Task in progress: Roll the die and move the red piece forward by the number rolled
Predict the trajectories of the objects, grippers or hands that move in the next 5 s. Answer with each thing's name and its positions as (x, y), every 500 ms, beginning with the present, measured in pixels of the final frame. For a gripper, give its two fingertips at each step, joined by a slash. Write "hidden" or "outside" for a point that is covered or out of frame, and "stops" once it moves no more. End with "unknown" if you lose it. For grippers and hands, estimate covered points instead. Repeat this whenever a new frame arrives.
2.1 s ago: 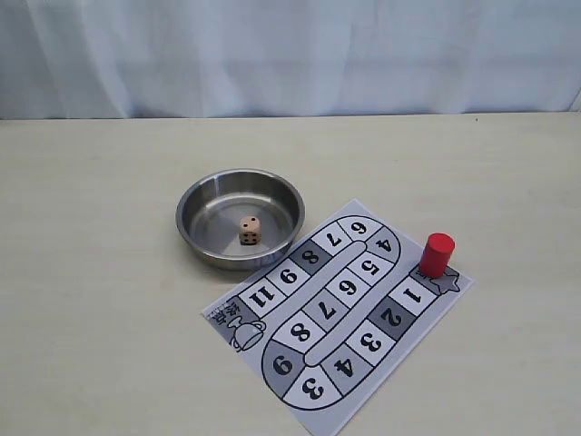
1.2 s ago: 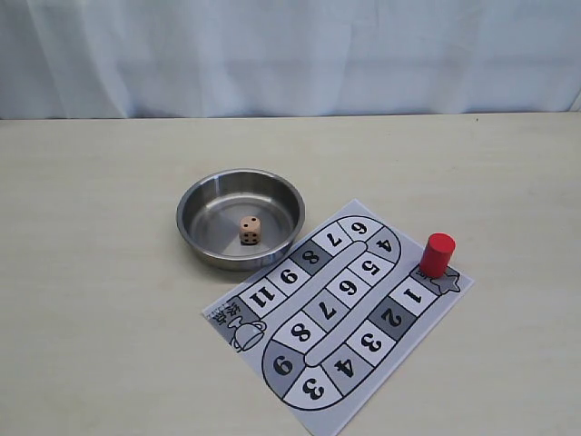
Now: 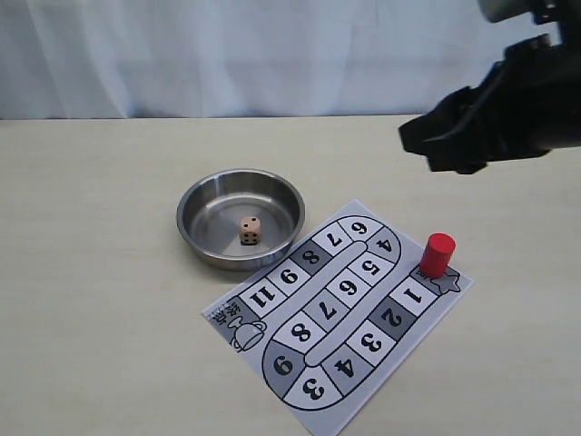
wooden die: (251, 231) (251, 231) (251, 231) (251, 231) hidden hidden hidden hidden hidden hidden (518, 293)
robot's right gripper: (404, 136)/(451, 112) (281, 156)/(323, 139) (241, 190)/(279, 175) (214, 211)/(250, 198) (226, 238)/(259, 221) (226, 238)/(259, 222) (230, 240)/(256, 228) (225, 193)/(253, 180) (314, 232)/(343, 216) (466, 282)/(500, 269) (507, 286)/(545, 283)

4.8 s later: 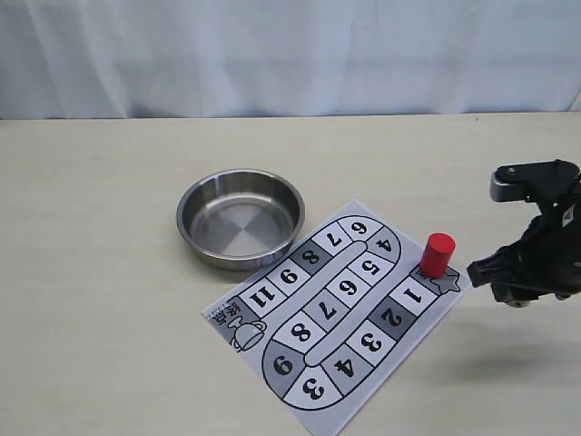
wooden die: (517, 296) (518, 288) (272, 324) hidden hidden hidden hidden hidden hidden hidden hidden
robot's right gripper: (497, 292)/(535, 287) (494, 283)/(532, 281) (400, 264)/(456, 268) (421, 269)/(482, 271) (421, 269)/(483, 270) (436, 265)/(461, 263) (353, 277)/(356, 276) (236, 341)/(238, 338) (131, 417)/(133, 412) outside outside

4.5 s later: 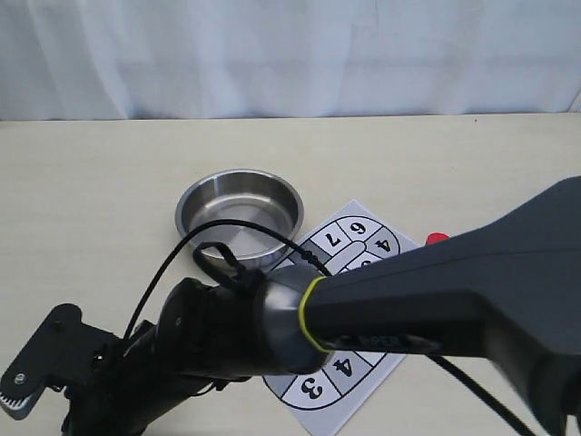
robot's right gripper: outside outside outside outside outside outside (313, 270)/(315, 267) (394, 215)/(432, 205) (416, 237)/(462, 229) (412, 257)/(456, 249) (419, 256)/(445, 252)

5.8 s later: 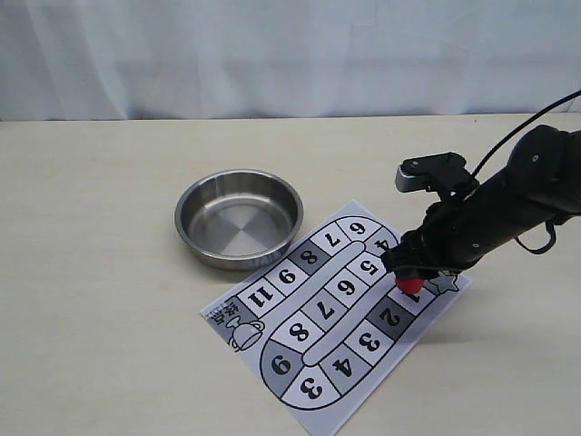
red cylindrical game piece: (413, 271) (416, 282) (407, 291) (398, 300) (389, 300) (378, 318) (374, 333) stops
robot's right gripper: (396, 272)/(422, 264) (400, 288)/(425, 280) (372, 277)/(397, 266) (376, 306)/(402, 293) (377, 302)/(404, 289) (352, 326)/(377, 309) (348, 342)/(383, 318) (331, 282)/(379, 260) (446, 236)/(462, 235) (511, 238)/(515, 237) (545, 204)/(549, 203)

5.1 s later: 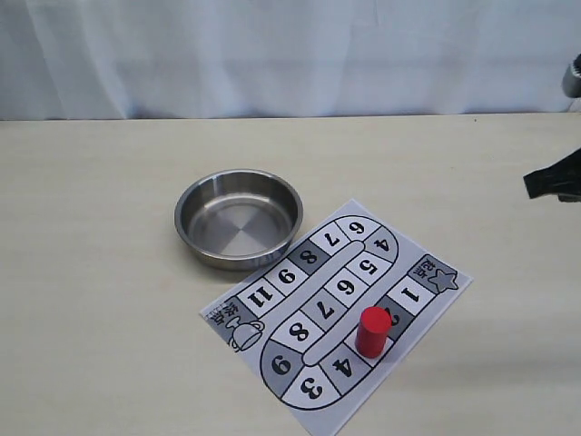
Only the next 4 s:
robot's right gripper: (561, 191)/(566, 190) outside outside outside outside outside outside stops

